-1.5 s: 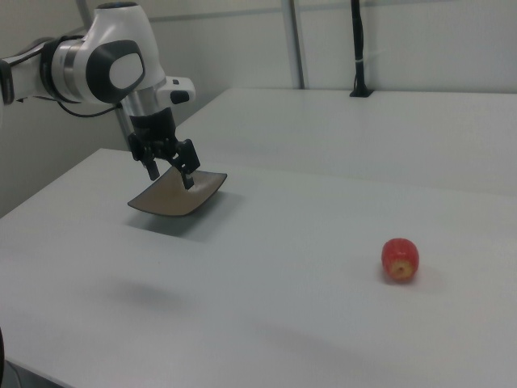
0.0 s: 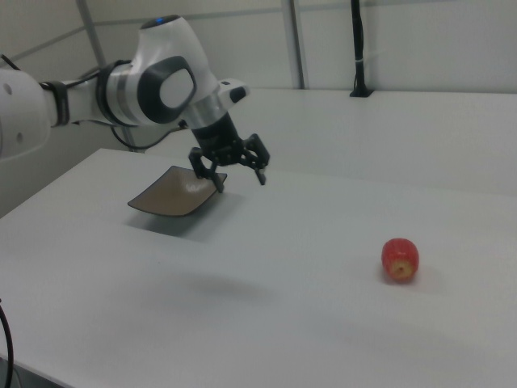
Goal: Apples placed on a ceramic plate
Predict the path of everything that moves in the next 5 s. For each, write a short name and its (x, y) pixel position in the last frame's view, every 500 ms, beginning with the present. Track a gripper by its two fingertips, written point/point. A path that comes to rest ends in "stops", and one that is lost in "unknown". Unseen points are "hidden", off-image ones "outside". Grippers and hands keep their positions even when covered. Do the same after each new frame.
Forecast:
red apple: (400, 259) (400, 259) (400, 259) (400, 259) (400, 259) (394, 254) (369, 231) (343, 208) (312, 187) (253, 181) (212, 183)
gripper: (261, 183)/(222, 190) (324, 204)/(286, 218) (382, 237)/(343, 250) (417, 247)/(376, 261) (422, 247)/(382, 262) (421, 253)/(387, 266) (420, 250)/(393, 261) (386, 200)/(361, 211) (323, 186)/(300, 194) (259, 182)/(239, 185) (206, 186)/(189, 184)

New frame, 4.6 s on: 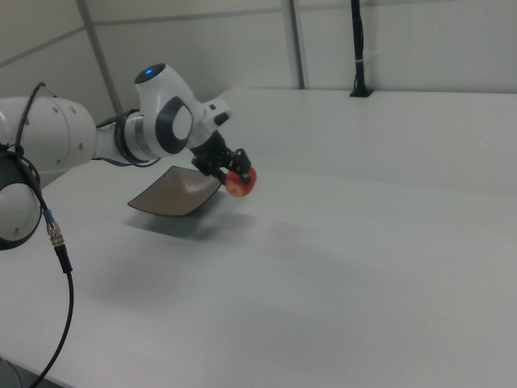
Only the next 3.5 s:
red apple: (241, 180) (205, 184) (185, 187) (182, 189) stops
gripper: (249, 183)/(229, 184) (200, 187)/(183, 184) (191, 194)/(170, 190) (192, 187)/(166, 183) (183, 190)/(157, 188) (183, 182)/(155, 174) (199, 182)/(170, 171) (211, 187)/(181, 180)

